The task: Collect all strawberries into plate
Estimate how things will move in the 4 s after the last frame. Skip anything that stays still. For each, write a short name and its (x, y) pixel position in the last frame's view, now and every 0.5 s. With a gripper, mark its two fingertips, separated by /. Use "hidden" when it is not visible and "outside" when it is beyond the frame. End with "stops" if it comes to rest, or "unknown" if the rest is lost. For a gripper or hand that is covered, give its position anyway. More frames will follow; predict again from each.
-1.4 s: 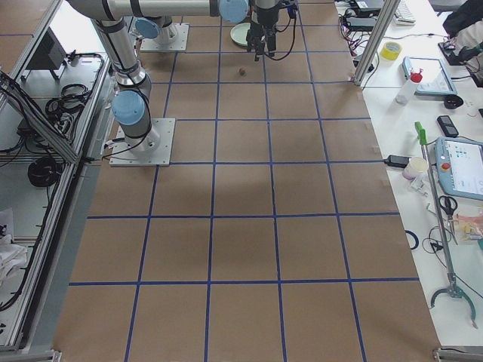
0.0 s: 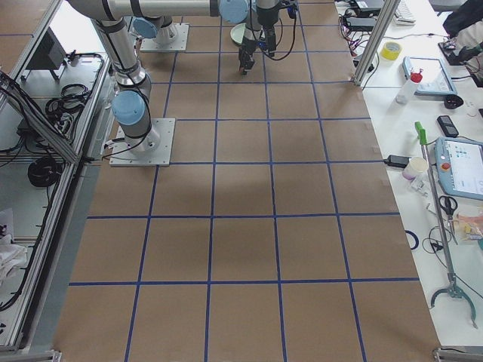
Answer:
small red strawberry: (241, 72) (253, 59) (253, 51) (252, 42) (251, 35) stops
robot's left gripper: (240, 70)/(243, 74) (251, 58)/(254, 62) (259, 29)/(261, 33) (251, 27)/(253, 32) (253, 17)/(257, 27) outside/(265, 6) outside outside outside

